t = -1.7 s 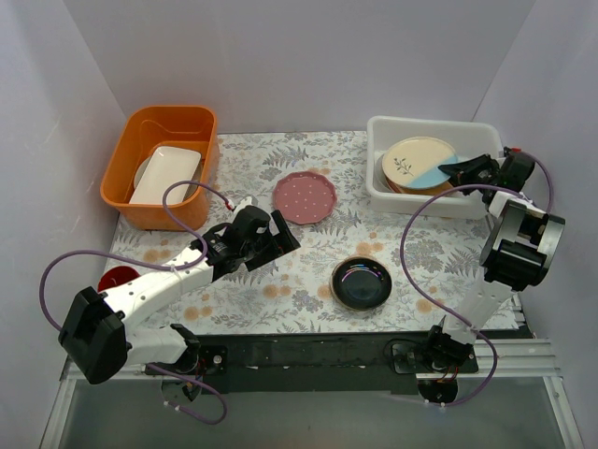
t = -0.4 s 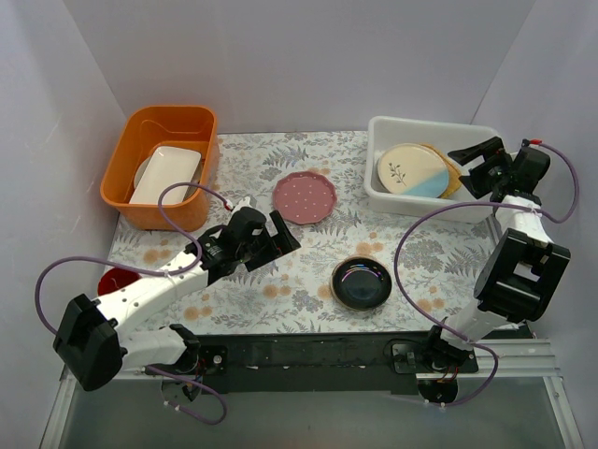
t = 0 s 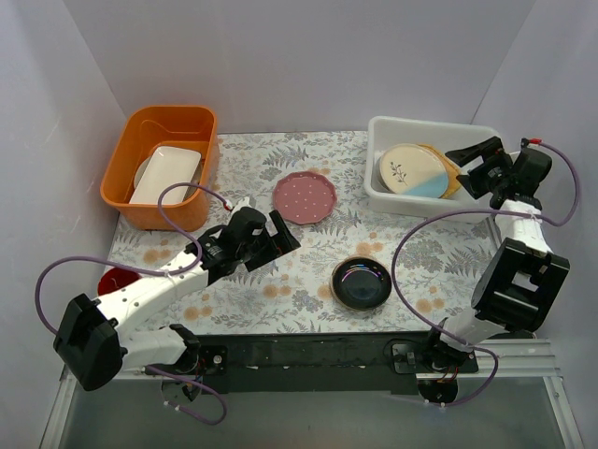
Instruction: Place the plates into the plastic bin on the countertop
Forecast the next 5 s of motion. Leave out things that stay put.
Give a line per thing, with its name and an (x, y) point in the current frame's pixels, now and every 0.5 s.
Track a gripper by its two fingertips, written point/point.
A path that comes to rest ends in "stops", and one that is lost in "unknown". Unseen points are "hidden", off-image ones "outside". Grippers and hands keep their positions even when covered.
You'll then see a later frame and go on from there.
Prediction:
pink polka-dot plate: (305, 197) (305, 197) (305, 197) (305, 197) (305, 202) (303, 211) (301, 221) (299, 227) stops
robot's left gripper: (270, 258)/(298, 244) (278, 250)/(305, 235) (274, 247)/(297, 229) (287, 229)/(302, 216) (292, 221)/(299, 215) (294, 216)/(295, 215) (278, 232)/(279, 231) (272, 244)/(273, 243) stops
robot's right gripper: (448, 153)/(457, 175) (408, 161)/(423, 176) (378, 202)/(394, 212) (372, 237)/(387, 247) (371, 238)/(386, 249) (371, 238)/(386, 249) (366, 240)/(381, 249) (345, 244)/(360, 253) (328, 235)/(343, 242) (318, 230)/(331, 235) (317, 230)/(330, 234)

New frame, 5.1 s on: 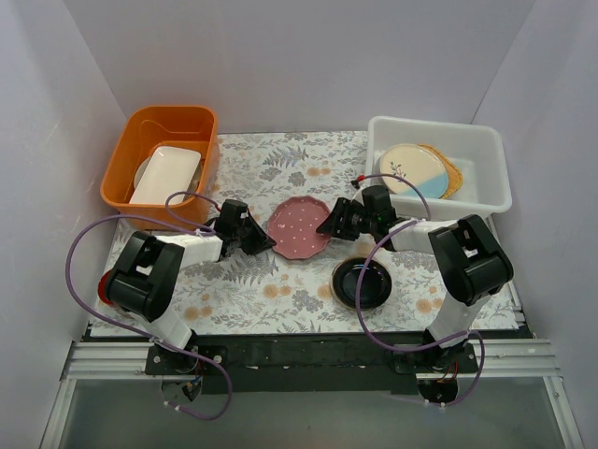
pink polka-dot plate: (299, 227) (297, 226) (298, 239) (301, 250) (304, 253) (310, 240) (319, 210) (354, 176) (387, 165) (411, 162) (413, 163)
robot's left gripper: (273, 245)/(274, 244) (272, 246)/(273, 245) (264, 257)/(272, 252) (251, 260)/(273, 243) (250, 258)/(271, 241) (248, 261)/(269, 243) (247, 259)/(267, 241) (252, 261)/(272, 243) stops
robot's right gripper: (317, 230)/(327, 233) (320, 230)/(324, 231) (321, 243)/(324, 244) (324, 251)/(328, 252) (327, 253)/(331, 254) (330, 252)/(334, 252) (336, 218)/(340, 219) (376, 181)/(380, 184) (410, 174)/(413, 177) (430, 175)/(433, 178) (432, 175)/(435, 179)

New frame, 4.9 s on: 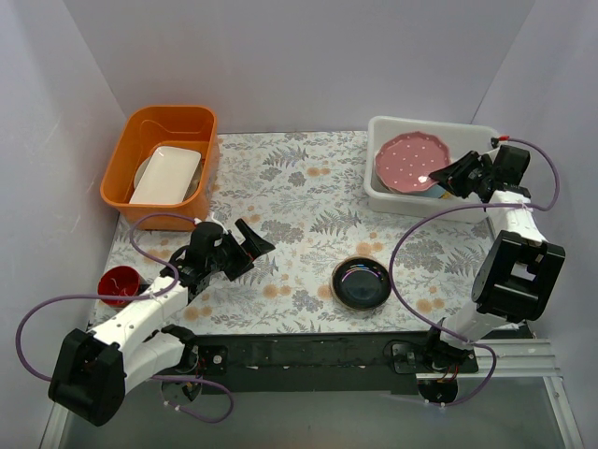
robot's left gripper: (253, 264)/(273, 246) (254, 265)/(274, 247) (254, 265)/(274, 248) (254, 265)/(274, 248) (255, 265)/(274, 247) (262, 270)/(283, 254) (282, 276)/(305, 262) (296, 280)/(321, 269) (311, 283)/(336, 273) stops
robot's right gripper: (432, 174)/(435, 178) (431, 178)/(434, 182) (431, 181)/(433, 185) (435, 173)/(446, 188) (443, 153)/(459, 170) (425, 159)/(442, 174) (412, 196)/(430, 209) (397, 247)/(414, 258) (388, 273)/(400, 280) (382, 288)/(391, 293) (384, 293)/(388, 295)

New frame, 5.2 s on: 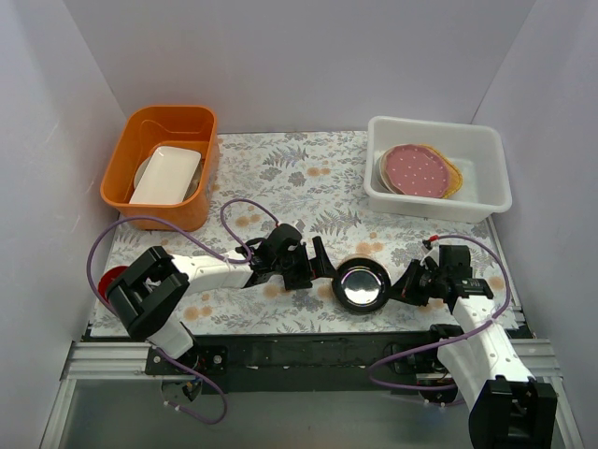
glossy black plate: (362, 285) (363, 281) (363, 270) (364, 257) (365, 231) (367, 205) (380, 173) (407, 159) (415, 161) (415, 164) (413, 168)
robot's right gripper: (386, 294)/(386, 294) (387, 289)/(387, 289) (388, 277)/(388, 277) (389, 269)/(389, 269) (390, 240)/(390, 240) (390, 215)/(390, 215) (403, 184)/(403, 184) (431, 173)/(431, 173) (437, 176)/(437, 176) (437, 177)/(437, 177) (432, 185)/(432, 185)

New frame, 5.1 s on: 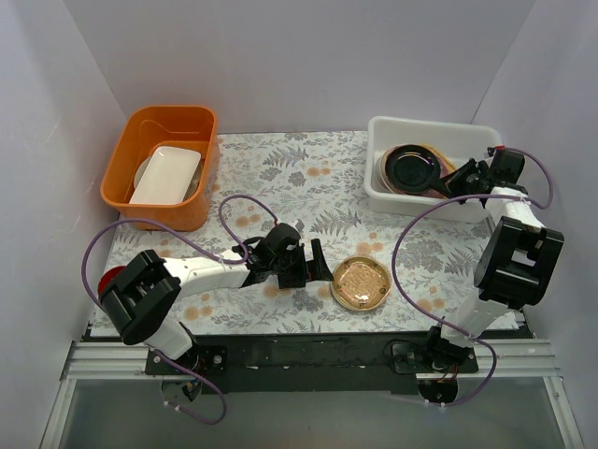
glossy black plate: (413, 168) (417, 170) (421, 172) stops
robot's right gripper: (432, 184)/(432, 184) (427, 175)/(433, 186) (431, 165)/(445, 182) (415, 175)/(430, 191) (395, 209)/(413, 220) (386, 245)/(405, 254) (383, 268)/(399, 275) (381, 279)/(391, 283) (387, 280)/(388, 280) stops

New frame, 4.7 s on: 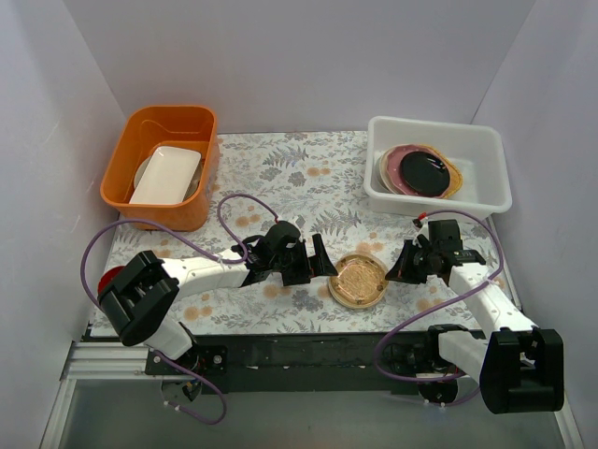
clear glass plate: (359, 278) (359, 277) (359, 265) (360, 248) (359, 226) (362, 210) (372, 198) (392, 183) (409, 173) (420, 168) (428, 166)
robot's right gripper: (388, 277)/(388, 277) (387, 276)/(387, 276) (388, 266)/(388, 266) (388, 248)/(388, 248) (388, 227)/(388, 227) (390, 212)/(390, 212) (399, 200)/(399, 200) (421, 187)/(421, 187) (435, 182)/(435, 182) (447, 178)/(447, 178) (456, 178)/(456, 178)

